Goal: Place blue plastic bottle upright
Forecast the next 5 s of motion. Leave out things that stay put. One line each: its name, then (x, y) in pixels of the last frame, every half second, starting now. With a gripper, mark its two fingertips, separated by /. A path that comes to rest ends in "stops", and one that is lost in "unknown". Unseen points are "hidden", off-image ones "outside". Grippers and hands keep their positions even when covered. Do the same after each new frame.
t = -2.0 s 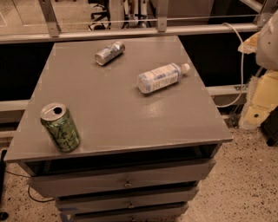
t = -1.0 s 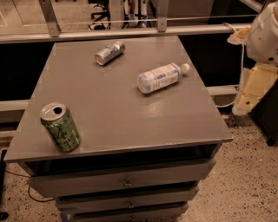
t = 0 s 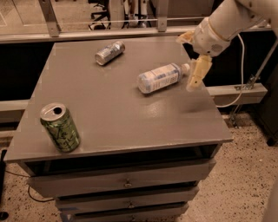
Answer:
clear plastic bottle with white and blue label: (162, 78) (162, 78) (162, 78) (159, 72) (157, 65) (155, 59) (152, 57) (157, 52) (156, 51) (150, 51) (144, 52)
robot gripper with yellow fingers: (190, 89)/(177, 40) (181, 88)/(170, 47) (172, 88)/(163, 53) (166, 79)/(160, 60) (167, 71)/(159, 51) (168, 64)/(158, 44) (165, 61)/(155, 40) (172, 57)/(156, 36) (170, 55)/(151, 35) (164, 55)/(143, 36) (158, 54)/(135, 37)

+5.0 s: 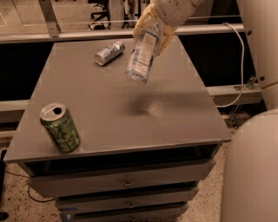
clear plastic bottle with white and blue label: (144, 52) (144, 42) (144, 36) (149, 35) (164, 41) (162, 39) (152, 41) (157, 41) (164, 43) (176, 47) (182, 51)
robot gripper with yellow fingers: (158, 54)/(135, 37) (157, 42)/(135, 24) (158, 35)/(135, 19) (161, 32)/(140, 21) (169, 37)/(156, 32) (165, 35)/(155, 32) (154, 33)/(147, 36) (157, 33)/(154, 41) (165, 35)/(163, 47) (177, 39)/(175, 52) (184, 41)/(181, 55)

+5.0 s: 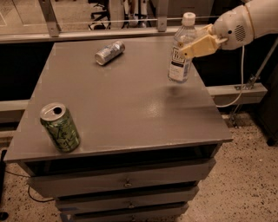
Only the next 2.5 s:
clear plastic bottle with white and blue label: (182, 51) (183, 60) (181, 67) (180, 72) stops
robot gripper with yellow fingers: (184, 41)/(181, 55) (184, 49)/(181, 62) (182, 55)/(180, 69) (183, 61)/(179, 77) (184, 59)/(185, 84) (199, 44)/(201, 76)

